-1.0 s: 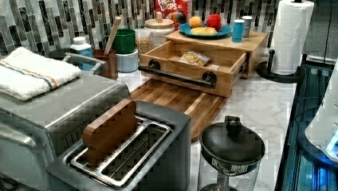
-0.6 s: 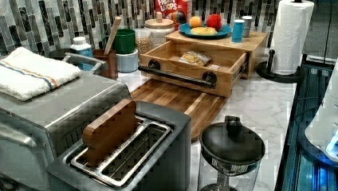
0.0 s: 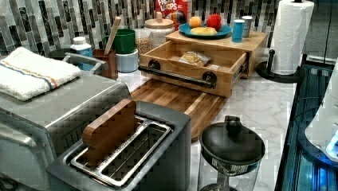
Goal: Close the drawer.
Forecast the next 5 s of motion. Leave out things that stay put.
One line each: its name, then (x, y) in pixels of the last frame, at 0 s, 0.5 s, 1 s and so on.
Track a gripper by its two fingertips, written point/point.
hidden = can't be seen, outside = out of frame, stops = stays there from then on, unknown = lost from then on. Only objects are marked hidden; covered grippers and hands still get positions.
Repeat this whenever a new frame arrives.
wooden drawer with black handle: (193, 67) (193, 67) (193, 67) (193, 67) (193, 67) (193, 67) (193, 67) (195, 66) (197, 64) (200, 61) (205, 57)
wrapped snack packet: (194, 59) (194, 59) (194, 59) (194, 59) (194, 59) (194, 59) (194, 59) (196, 58) (198, 57) (200, 55) hidden
black robot gripper: outside outside outside outside (152, 72)/(154, 70) (160, 72)/(163, 70) (169, 72)/(171, 71) (177, 69)/(179, 68) (184, 64)/(186, 63) (187, 62)/(189, 61) (192, 57)/(194, 56)

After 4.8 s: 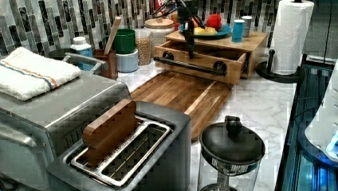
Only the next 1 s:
wooden drawer with black handle: (203, 58) (207, 55) (211, 53)
black robot gripper: (190, 59)/(192, 58) (195, 55)/(197, 54) (200, 51)/(202, 50)

